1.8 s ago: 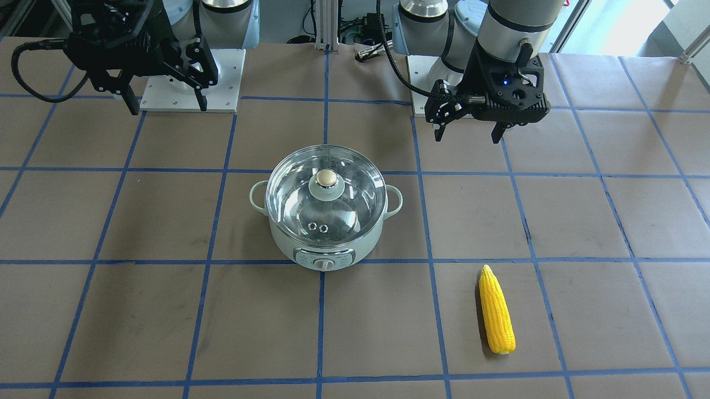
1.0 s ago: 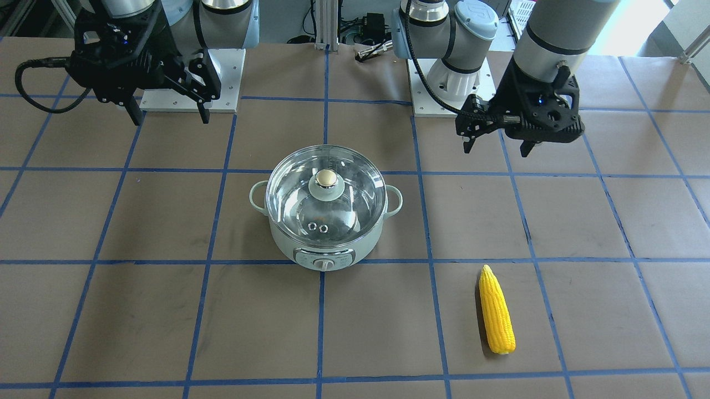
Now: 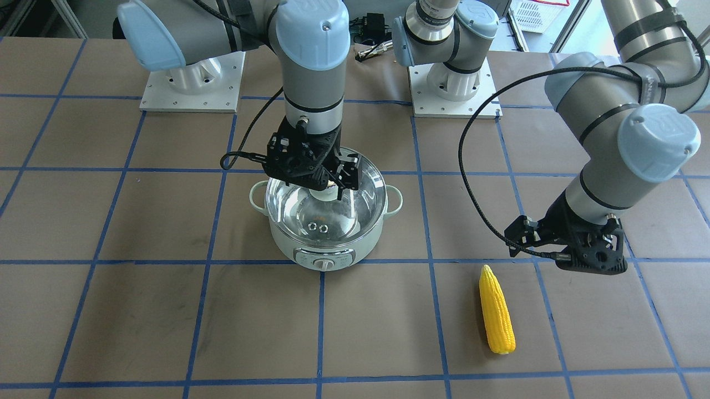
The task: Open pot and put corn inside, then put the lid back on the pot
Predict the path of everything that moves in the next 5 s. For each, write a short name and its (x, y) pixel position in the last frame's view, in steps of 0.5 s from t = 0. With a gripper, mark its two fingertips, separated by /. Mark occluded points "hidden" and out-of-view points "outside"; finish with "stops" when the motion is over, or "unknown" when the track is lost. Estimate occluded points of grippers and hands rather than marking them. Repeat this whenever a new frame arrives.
glass pot lid with knob: (326, 193) (326, 193) (326, 193) (326, 193) (326, 193) (327, 192) (327, 192) (241, 175) (148, 158) (59, 141) (58, 140)
yellow corn cob: (496, 310) (496, 310) (496, 310) (498, 310) (499, 310) (501, 302) (505, 289) (459, 263) (409, 236) (361, 211) (347, 209)
robot's left gripper: (560, 255)/(512, 250) (541, 290)/(498, 287) (528, 297)/(488, 297) (520, 303)/(482, 306) (504, 305)/(481, 309) (502, 296)/(485, 300) (503, 282)/(490, 285) (499, 264)/(486, 266) (440, 230)/(425, 232) (362, 197)/(347, 199) (330, 182)/(315, 183)
robot's right gripper: (333, 197)/(286, 183) (348, 197)/(306, 181) (347, 196)/(306, 181) (343, 194)/(307, 183) (340, 193)/(304, 183) (334, 191)/(310, 186) (335, 187)/(311, 184) (293, 175)/(266, 174) (175, 127)/(141, 128) (55, 118)/(17, 120) (45, 118)/(8, 119)

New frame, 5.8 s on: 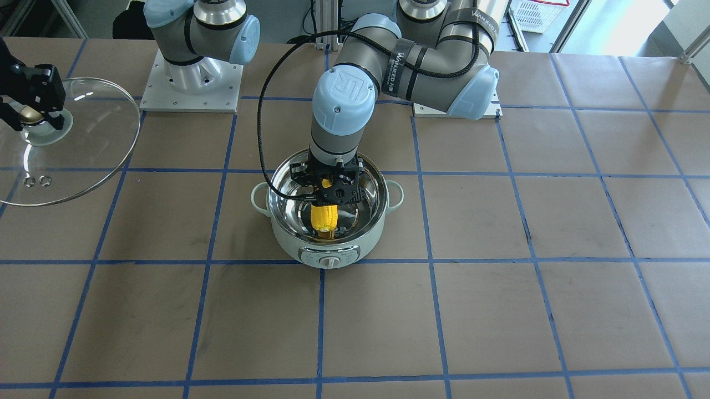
glass pot lid with knob: (57, 140) (57, 140) (71, 141) (117, 146) (198, 162) (286, 181) (319, 188) (326, 189) stops
robot's left gripper: (330, 186)/(316, 187) (335, 188)/(311, 191) (351, 174)/(309, 179) (390, 170)/(342, 169) (480, 176)/(425, 176) (514, 156)/(456, 159) (529, 140)/(473, 145) (518, 142)/(466, 147) stops
robot's right gripper: (53, 119)/(17, 119) (54, 119)/(18, 119) (58, 119)/(22, 118) (116, 126)/(81, 124) (223, 147)/(191, 146) (306, 171)/(279, 170) (337, 179)/(313, 178) (342, 179)/(318, 178) (341, 180)/(317, 180) (341, 184)/(317, 184) (339, 185)/(315, 185)

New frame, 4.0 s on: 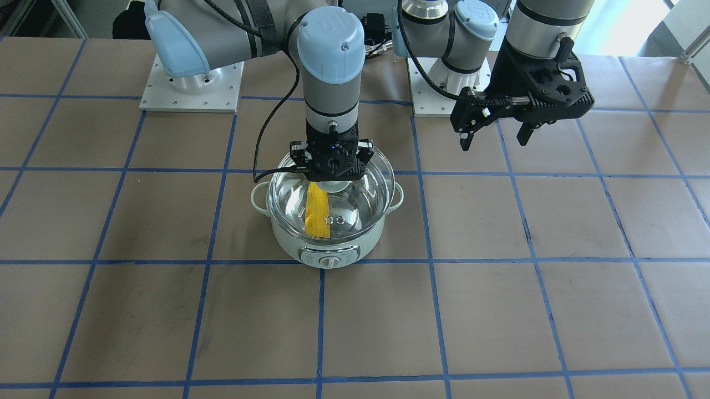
robot's right gripper: (341, 180)/(317, 180) (341, 184)/(317, 184) (339, 185)/(315, 185) (337, 185)/(313, 185) (336, 186)/(312, 186) (336, 186)/(312, 186) (335, 187)/(311, 187) (336, 186)/(310, 186) (336, 191)/(301, 191) (279, 177)/(222, 179) (194, 132)/(128, 135)

